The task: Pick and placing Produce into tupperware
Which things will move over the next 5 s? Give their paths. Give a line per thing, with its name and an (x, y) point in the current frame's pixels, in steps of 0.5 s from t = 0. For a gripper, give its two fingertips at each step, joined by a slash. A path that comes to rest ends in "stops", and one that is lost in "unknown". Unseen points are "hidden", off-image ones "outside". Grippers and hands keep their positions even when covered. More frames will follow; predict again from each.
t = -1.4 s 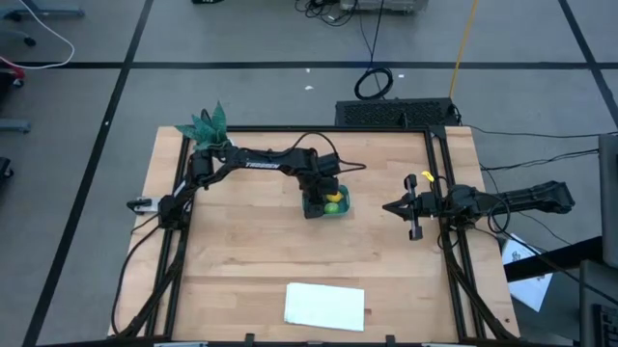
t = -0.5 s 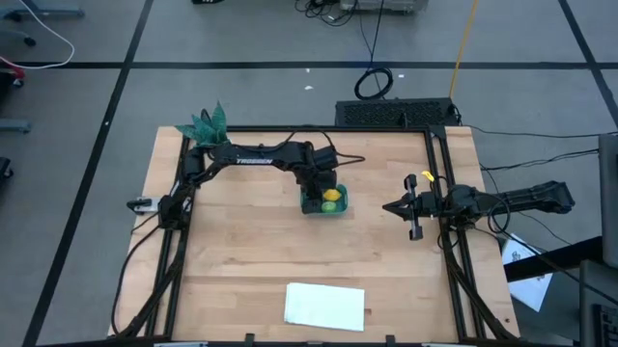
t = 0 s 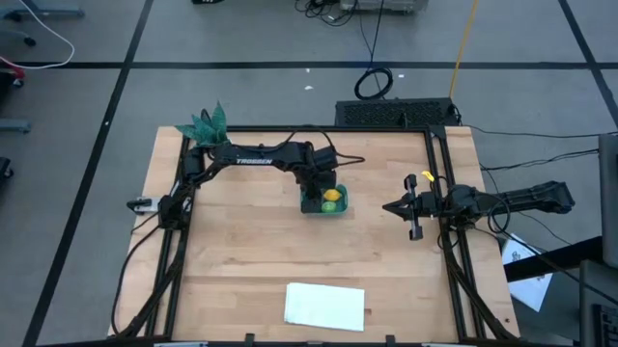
robot's left gripper: (320, 197)/(320, 202) (320, 199)/(320, 201) (321, 199)/(320, 203) (312, 183)/(311, 187) (282, 167)/(282, 173) (268, 164)/(268, 170) (232, 154)/(233, 160) (246, 176)/(245, 182) (244, 183)/(243, 188) (241, 190)/(241, 195) (248, 199)/(248, 204)

